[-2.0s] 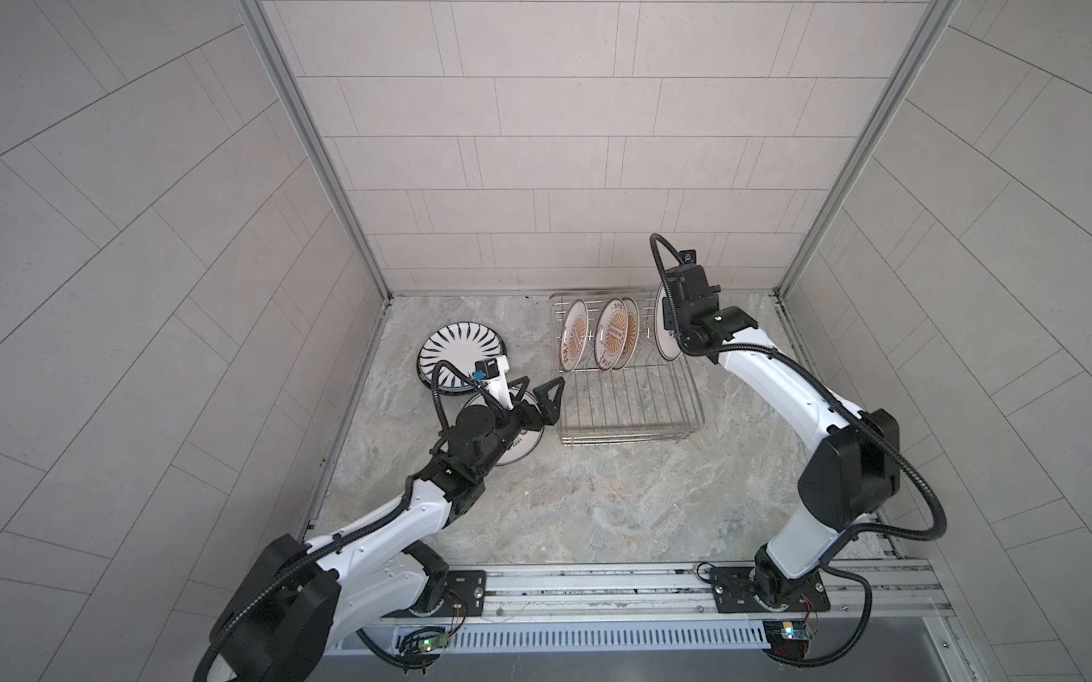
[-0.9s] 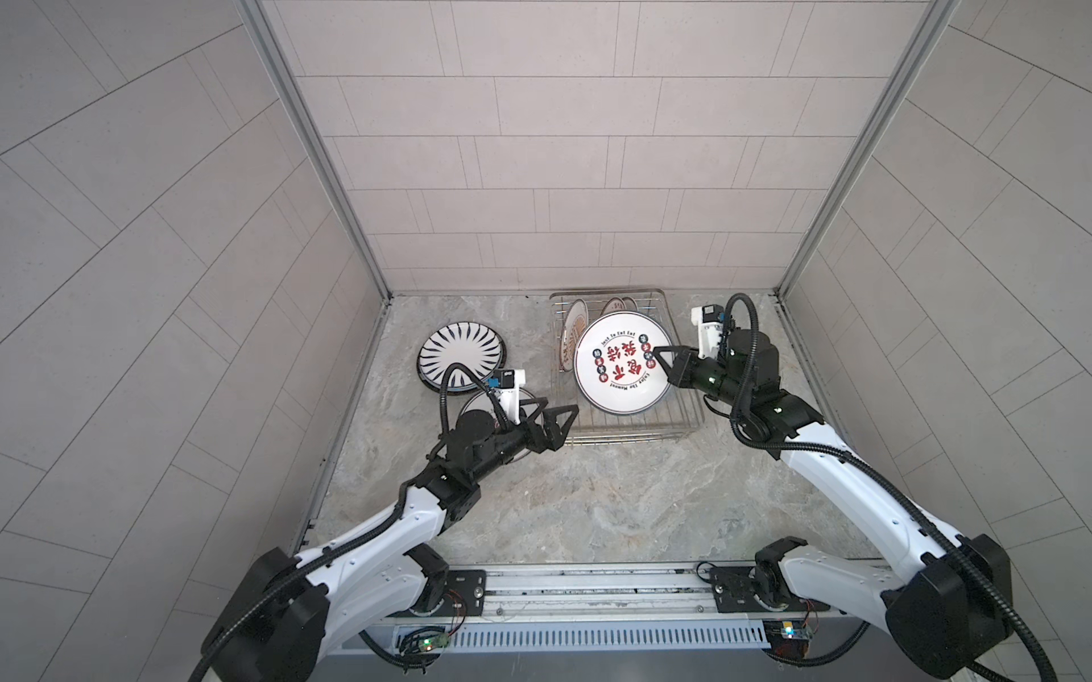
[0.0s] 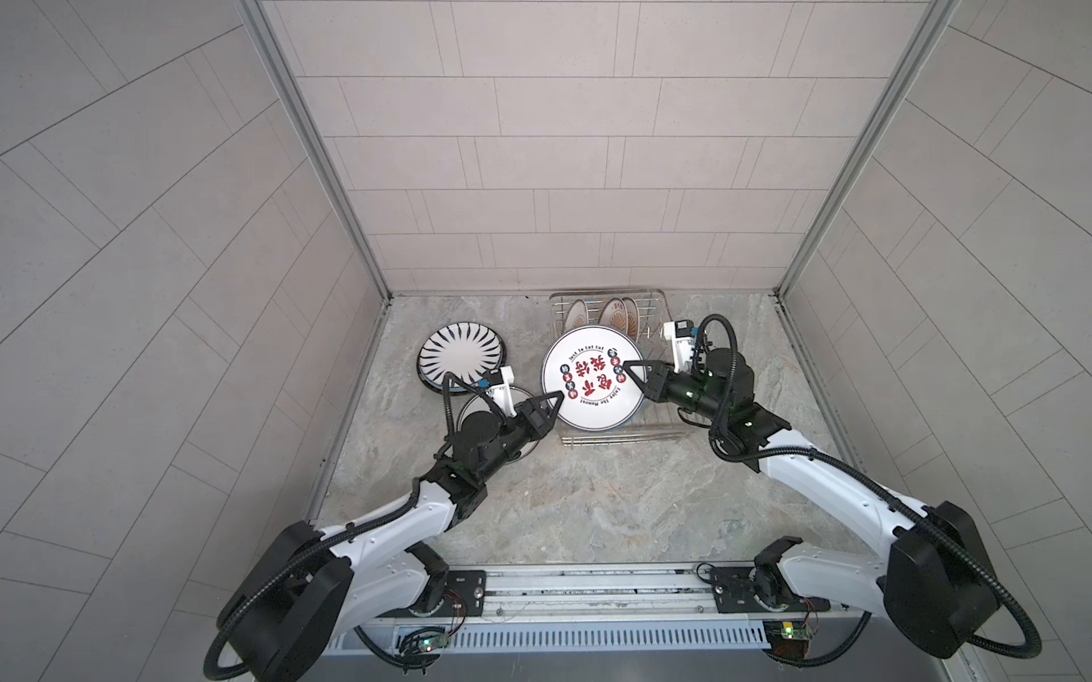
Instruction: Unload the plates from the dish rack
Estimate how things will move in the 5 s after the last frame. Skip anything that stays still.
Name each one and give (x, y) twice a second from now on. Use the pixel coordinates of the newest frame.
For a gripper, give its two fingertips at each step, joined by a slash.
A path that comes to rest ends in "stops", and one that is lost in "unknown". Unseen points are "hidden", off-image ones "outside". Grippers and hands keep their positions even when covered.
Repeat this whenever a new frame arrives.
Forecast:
white plate with red characters: (594, 379) (594, 377) (594, 382) (587, 380) (564, 379) (536, 387) (507, 390) (497, 409) (498, 421) stops
left gripper: (561, 392)/(563, 396) (560, 389)/(563, 392) (560, 392)/(563, 396) (553, 392)/(557, 396) (532, 393)/(536, 397) (505, 404)/(508, 407) (479, 409)/(483, 413) (471, 428)/(474, 431) (473, 440)/(476, 443) stops
right gripper: (623, 361)/(625, 367) (623, 361)/(625, 365) (611, 372)/(628, 394) (625, 378)/(644, 409) (613, 393)/(634, 425) (580, 394)/(602, 428) (534, 399)/(560, 431) (510, 406)/(532, 431) (495, 409)/(517, 433) stops

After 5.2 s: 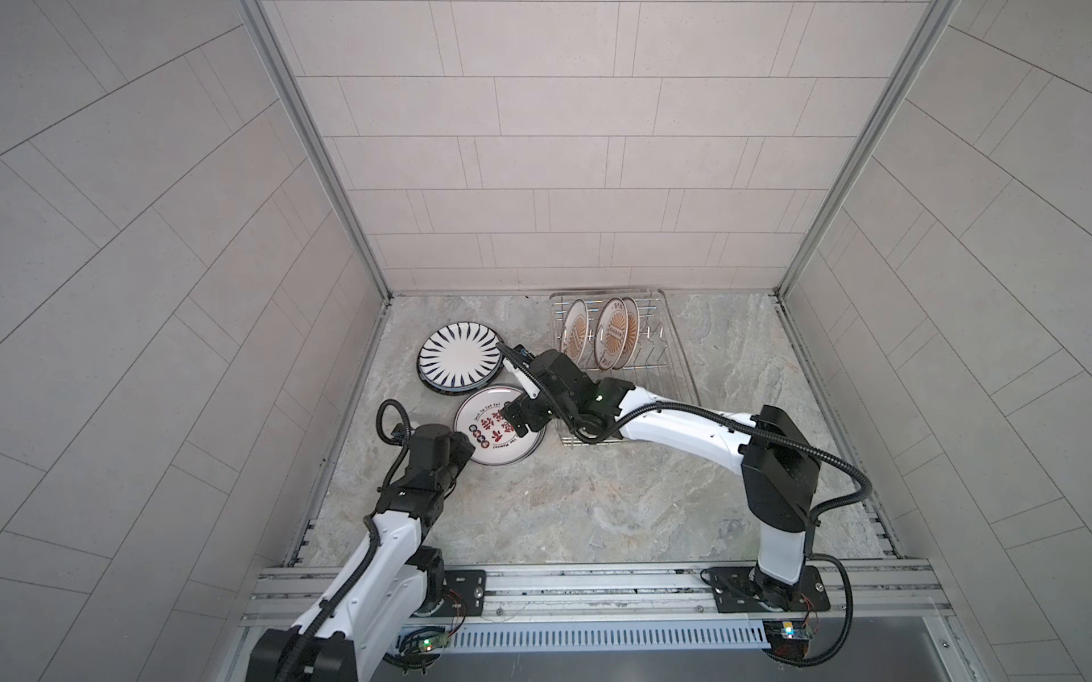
orange sunburst plate: (575, 334) (575, 334) (575, 334) (575, 334) (575, 334) (575, 334) (575, 334) hidden hidden (626, 353) (599, 379)
left gripper: (467, 436)/(473, 447) (470, 413)/(481, 431) (499, 392)/(503, 416) (530, 378)/(529, 407) (543, 370)/(542, 401) (547, 368)/(544, 399) (546, 366)/(543, 397) (535, 367)/(534, 401) (521, 379)/(530, 403) (507, 397)/(532, 401) (537, 404)/(554, 407)
right gripper: (500, 411)/(520, 435) (522, 402)/(538, 430) (556, 365)/(563, 398) (572, 336)/(574, 367) (565, 321)/(576, 348) (563, 314)/(578, 334) (563, 320)/(574, 328) (561, 323)/(567, 325) (591, 330)/(597, 333) (647, 343)/(650, 348) (623, 364)/(624, 369)

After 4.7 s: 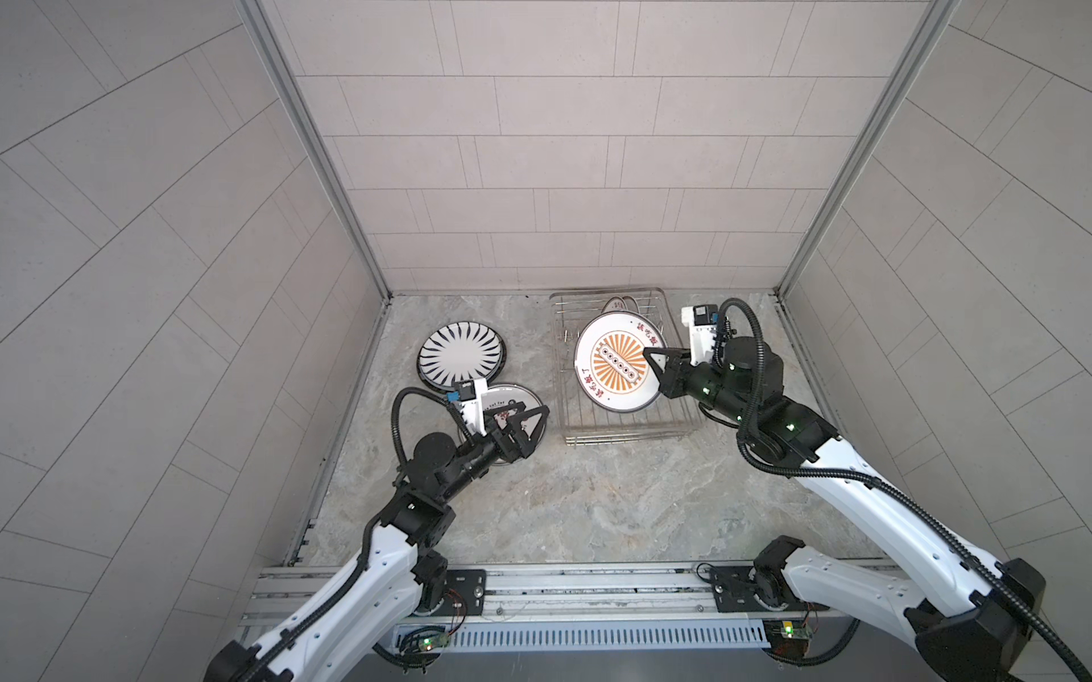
orange sunburst plate: (619, 361) (585, 390) (584, 389) (582, 388) (582, 392) (565, 385) (524, 384) (497, 396) (499, 414) (501, 423) (502, 423)
left gripper: (520, 404)/(548, 409) (548, 404)/(558, 406) (551, 401)/(555, 404) (550, 398)/(553, 402) (550, 402)/(553, 405) (534, 397)/(537, 401) (498, 404)/(502, 407) (476, 416)/(479, 419) (478, 433)/(482, 438) stops
right gripper: (643, 350)/(645, 355) (609, 373)/(611, 379) (606, 373)/(607, 377) (603, 372)/(609, 382) (591, 384)/(616, 411) (594, 394)/(618, 428) (570, 406)/(597, 442) (536, 413)/(560, 443) (525, 418)/(549, 446) (519, 425)/(543, 450) (517, 431)/(542, 455)

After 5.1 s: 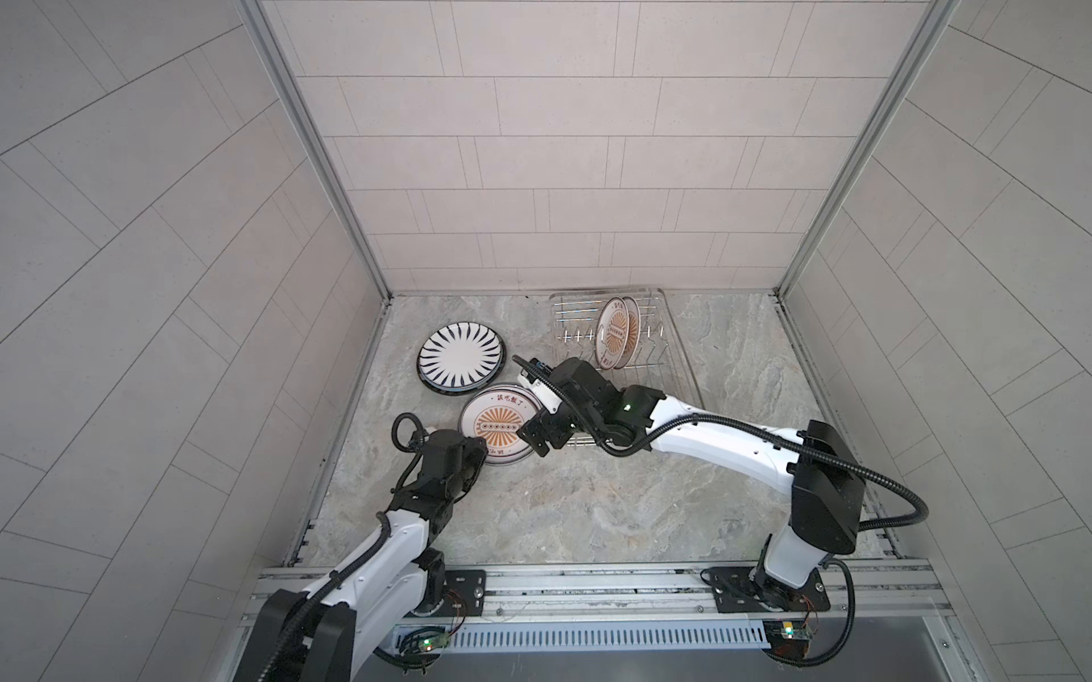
left gripper: (483, 438)/(486, 445) (483, 431)/(488, 443) (478, 430)/(485, 443) (473, 433)/(481, 448) (473, 433)/(481, 448) (491, 397)/(497, 421) (533, 389)/(528, 420) (548, 379)/(543, 411) (542, 372)/(549, 394) (527, 368)/(559, 370) (535, 365)/(564, 367)
right gripper: (517, 431)/(543, 455) (514, 435)/(539, 459) (514, 435)/(539, 459) (514, 433)/(539, 459) (514, 433)/(539, 457) (546, 414)/(560, 445) (598, 359)/(603, 394) (619, 333)/(620, 361) (614, 323)/(618, 351) (609, 323)/(615, 352) (605, 324)/(615, 350)

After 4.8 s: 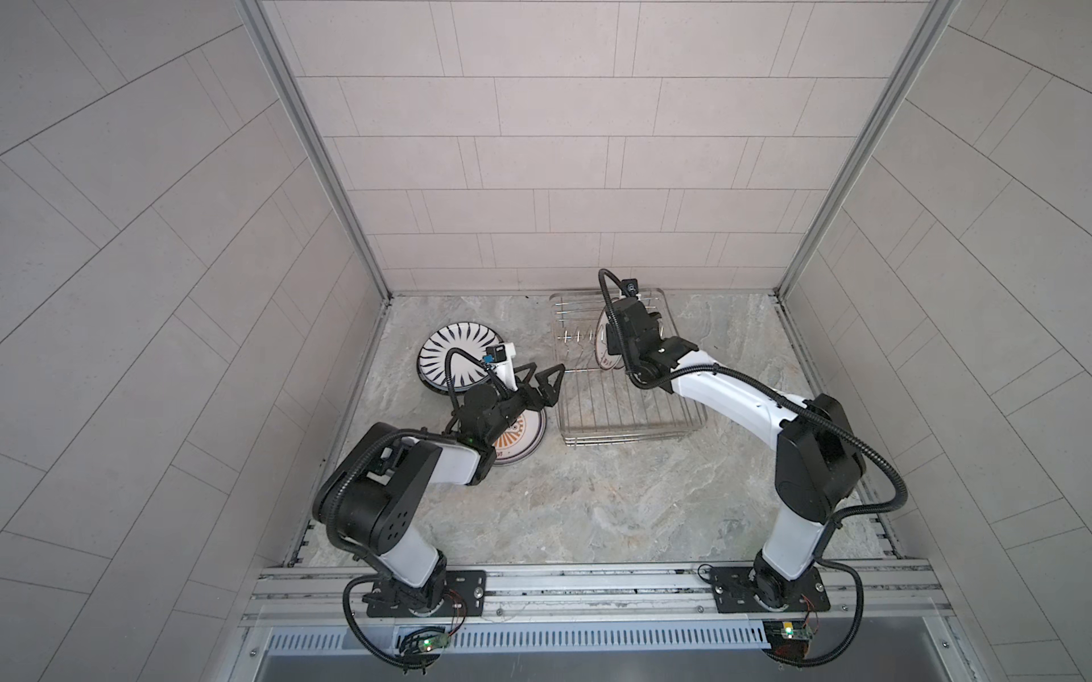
orange sunburst plate: (611, 334) (611, 334) (611, 334) (611, 334) hidden (621, 334) (618, 344) (600, 363) (572, 383) (565, 387) (565, 389)
left gripper: (534, 365)/(563, 367) (536, 366)/(565, 368) (537, 366)/(567, 368) (535, 366)/(565, 368) (530, 369)/(561, 371) (525, 369)/(556, 371) (525, 373)/(553, 377) (528, 388)/(550, 390) (538, 396)/(546, 398) stops
right gripper: (606, 324)/(614, 353) (604, 323)/(615, 344) (602, 322)/(614, 335) (598, 321)/(607, 325) (597, 322)/(604, 324) (610, 330)/(615, 331) (627, 345)/(630, 349) (620, 355)/(622, 360) (598, 363)/(599, 368) (591, 366)/(593, 370) (589, 367)/(591, 371)

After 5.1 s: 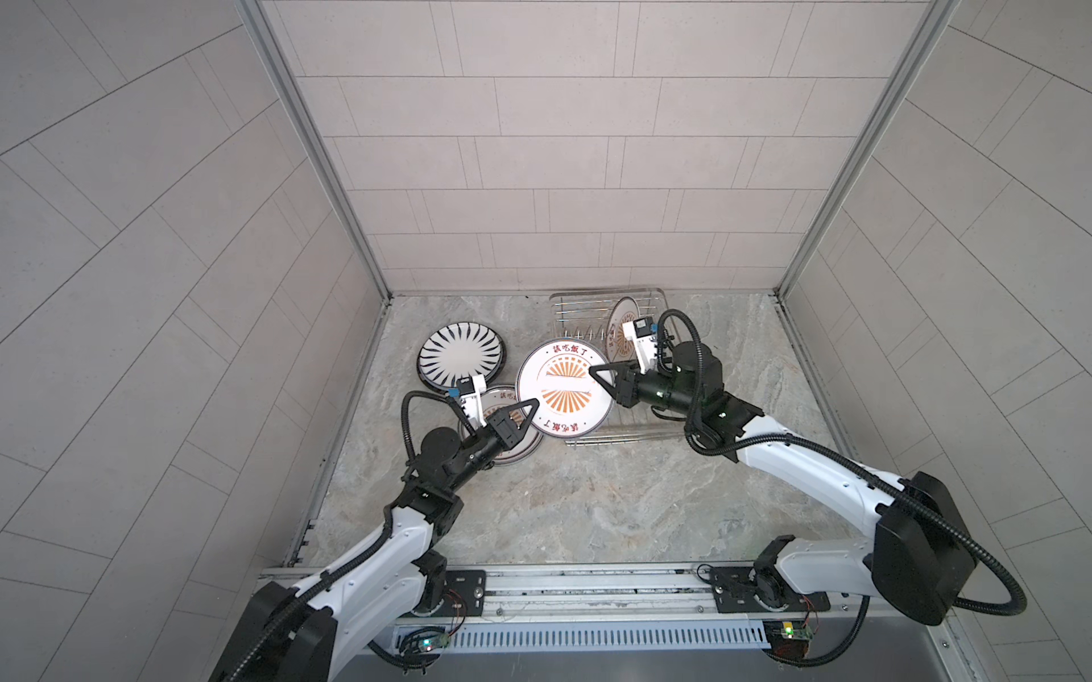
orange sunburst plate: (565, 389) (563, 390) (547, 389) (528, 387) (508, 385) (502, 403) (497, 418) stops
left gripper: (536, 399)/(539, 402) (534, 400)/(538, 404) (521, 402)/(524, 405) (504, 403)/(508, 406) (488, 404)/(491, 407) (481, 421)/(485, 424) (476, 434)/(480, 439) stops
right gripper: (589, 367)/(590, 372) (577, 375)/(600, 399) (578, 381)/(602, 412) (582, 387)/(602, 423) (585, 392)/(602, 433) (544, 401)/(561, 434) (513, 408)/(530, 435) (511, 412)/(530, 438) stops

